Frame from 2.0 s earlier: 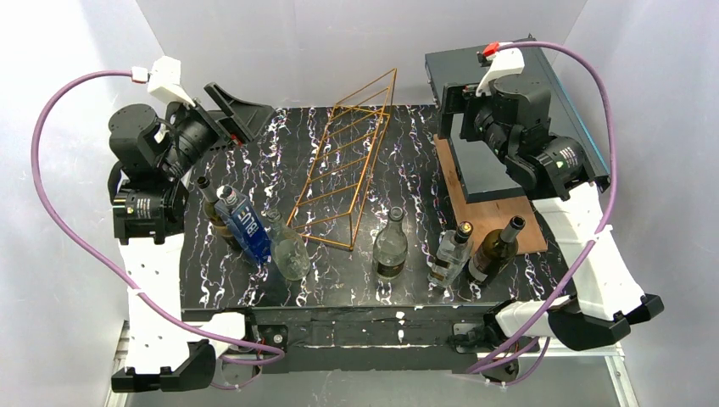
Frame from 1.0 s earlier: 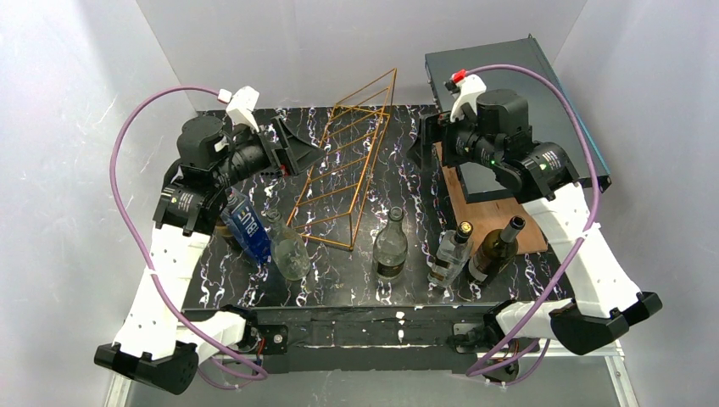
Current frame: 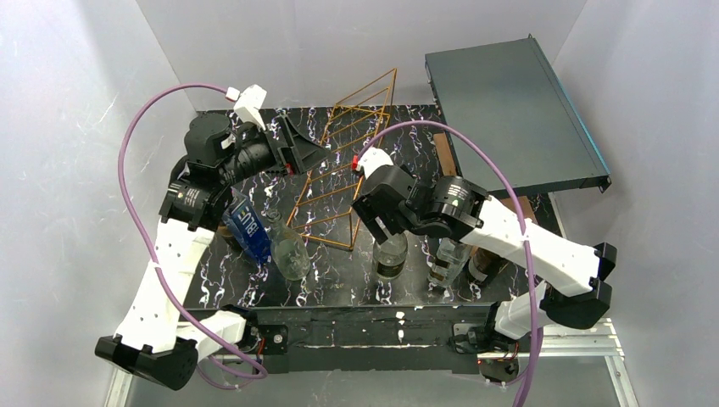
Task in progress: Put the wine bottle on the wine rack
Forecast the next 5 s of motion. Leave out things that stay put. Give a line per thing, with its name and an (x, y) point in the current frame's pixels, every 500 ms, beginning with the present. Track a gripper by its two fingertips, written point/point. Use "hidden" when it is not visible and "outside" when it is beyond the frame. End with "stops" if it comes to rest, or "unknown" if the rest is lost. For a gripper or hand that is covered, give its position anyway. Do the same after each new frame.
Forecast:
round clear bottle with dark label: (390, 246) (390, 246) (391, 238) (394, 222) hidden hidden hidden (399, 62) (400, 54) (386, 67) (378, 76)
robot's left gripper: (306, 149)/(329, 152) (307, 149)/(330, 152) (307, 150)/(330, 153) (303, 153)/(326, 157) (302, 155)/(325, 160) (303, 158)/(326, 163) (315, 166)/(336, 170) (335, 173)/(357, 177) (340, 177)/(364, 180) (343, 182)/(368, 185) (340, 185)/(366, 188)
robot's right gripper: (376, 225)/(404, 203) (383, 230)/(405, 214) (383, 227)/(394, 219) (390, 208)/(404, 199) (388, 149)/(404, 140) (391, 89)/(407, 83) (386, 67)/(401, 62) (386, 51)/(402, 46) (401, 32)/(415, 30) (386, 35)/(400, 31) (378, 55)/(390, 51)

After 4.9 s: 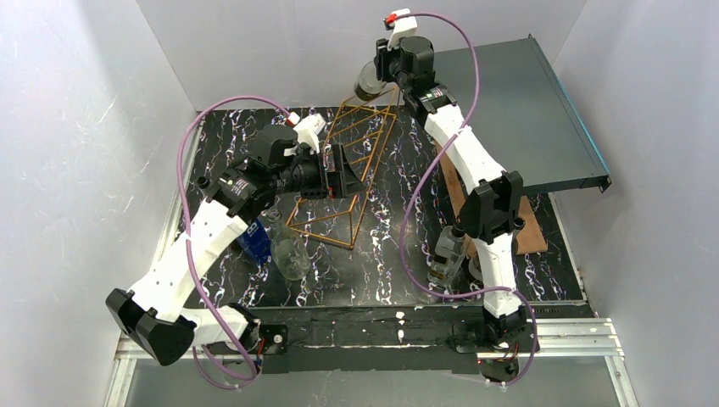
round clear bottle with dark label: (379, 75) (378, 79) (380, 84) (384, 87) (387, 89) (388, 93) (388, 94) (384, 98) stops
gold wire wine rack: (345, 169) (347, 169) (351, 170) (354, 172) (356, 173) (358, 174) (358, 174) (356, 173) stops
robot's left gripper: (338, 185)/(365, 188) (335, 186)/(363, 188) (342, 187)/(370, 189) (344, 186)/(373, 189) (354, 184)/(380, 191) (362, 188)/(369, 190) (362, 186)/(367, 188) (355, 184)/(359, 185) (354, 184)/(358, 185) (352, 184)/(357, 185) (348, 183)/(353, 184)
robot's right gripper: (378, 56)/(391, 53) (385, 59)/(397, 60) (388, 62)/(399, 63) (392, 65)/(404, 66) (393, 67)/(406, 67) (393, 72)/(406, 73) (392, 74)/(405, 75) (393, 73)/(417, 75) (387, 77)/(419, 77) (395, 67)/(428, 66) (404, 49)/(439, 49)

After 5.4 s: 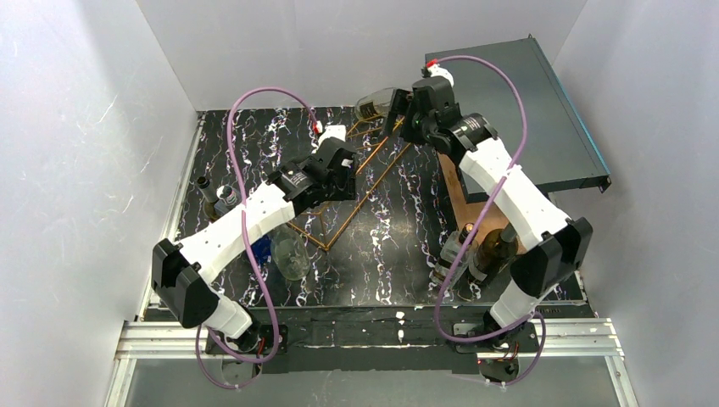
round clear bottle with dark label: (386, 102) (386, 102) (386, 102) (387, 102) (387, 102) (380, 99) (359, 96) stops
robot's left gripper: (336, 186)/(352, 187) (338, 158)/(373, 169) (269, 119)/(312, 140) (242, 133)/(288, 150) (236, 143)/(282, 157) (236, 140)/(282, 154) (235, 140)/(282, 153) (237, 140)/(284, 154) stops
robot's right gripper: (385, 126)/(418, 134) (375, 140)/(404, 153) (359, 159)/(379, 166) (360, 161)/(372, 162) (364, 162)/(376, 162) (369, 164)/(380, 162) (363, 159)/(374, 156) (365, 159)/(375, 156) (360, 159)/(388, 149) (382, 158)/(414, 145) (436, 200)/(470, 187)

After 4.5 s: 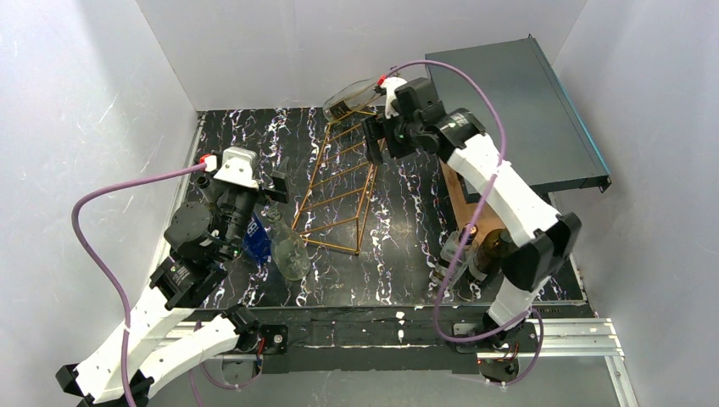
square clear bottle with gold cap: (454, 257) (454, 257) (454, 257) (454, 257) (454, 257) (453, 257) (451, 256) (436, 237) (430, 180) (410, 132) (393, 96)
robot's right gripper: (369, 157)/(400, 145) (425, 189)/(459, 175) (448, 232)/(482, 219) (453, 240)/(481, 230) (452, 244)/(478, 235) (454, 241)/(473, 234) (458, 239)/(471, 234) (439, 211)/(452, 206) (442, 142)/(457, 140) (415, 86)/(430, 86) (407, 42)/(422, 43)

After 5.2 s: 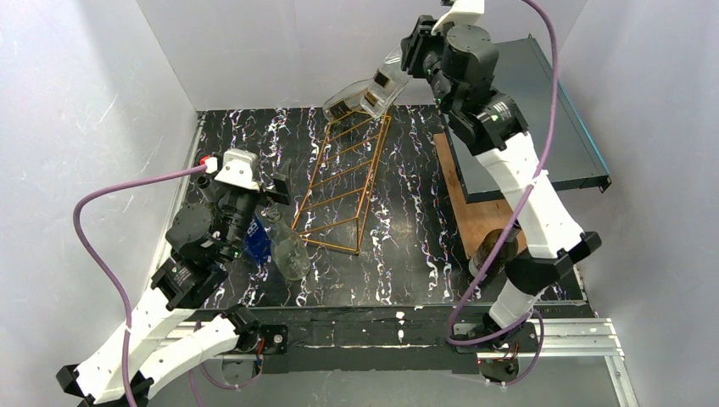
square clear bottle with gold cap: (388, 84) (373, 102) (375, 84) (379, 88) (373, 98) (369, 103) (357, 108) (352, 112) (352, 115) stops
robot's right gripper: (404, 40)/(420, 41) (379, 55)/(393, 56) (391, 37)/(405, 40) (400, 48)/(412, 52) (394, 62)/(406, 66) (388, 71)/(399, 75) (374, 84)/(384, 87) (367, 88)/(378, 91) (364, 90)/(375, 93) (358, 98)/(375, 101) (350, 97)/(372, 97)

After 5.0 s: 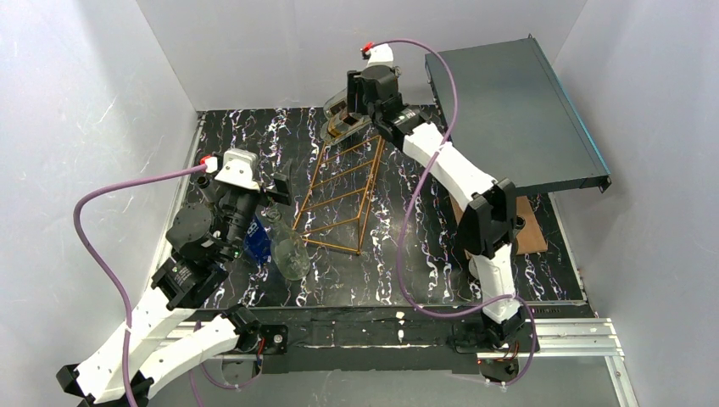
robot's left gripper: (243, 142)/(289, 156) (244, 142)/(290, 156) (243, 142)/(288, 156) (221, 145)/(269, 155) (207, 145)/(257, 151) (207, 147)/(257, 152) (203, 146)/(253, 151) stops
robot's right gripper: (353, 94)/(377, 93) (367, 102)/(395, 98) (344, 169)/(370, 156) (295, 224)/(315, 199) (269, 238)/(292, 211) (267, 230)/(294, 208) (265, 230)/(289, 213) (267, 226)/(282, 216) (266, 227)/(280, 217) (271, 227)/(285, 218) (286, 196)/(300, 192)

